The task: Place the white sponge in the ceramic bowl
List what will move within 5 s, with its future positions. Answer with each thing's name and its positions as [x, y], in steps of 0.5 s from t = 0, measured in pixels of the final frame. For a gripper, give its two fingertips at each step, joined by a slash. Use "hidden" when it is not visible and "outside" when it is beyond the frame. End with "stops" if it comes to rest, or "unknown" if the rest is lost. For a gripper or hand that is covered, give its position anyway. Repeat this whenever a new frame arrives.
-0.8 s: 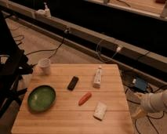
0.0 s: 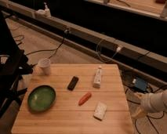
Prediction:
robot's right gripper: [134, 115]/[137, 95] [134, 115]/[137, 95] [134, 115]/[137, 95] [134, 114]/[136, 94] [123, 116]/[119, 95] [111, 119]/[103, 98] [111, 120]/[102, 99] [111, 117]/[103, 98] [107, 119]/[99, 100] [101, 119]/[94, 105] [98, 113]/[96, 109]

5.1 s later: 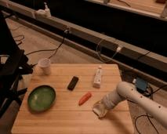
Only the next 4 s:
white sponge: [100, 109] [102, 100] [87, 86] [83, 84] [74, 84] [60, 86] [46, 89] [41, 93] [40, 93]
robot's right gripper: [98, 111]/[98, 109] [100, 102]/[100, 101] [83, 87]/[83, 86] [78, 84]/[77, 83] [73, 84]/[73, 83] [57, 86]/[57, 85] [44, 92]/[44, 91] [40, 97]/[37, 92] [42, 102]/[34, 88]

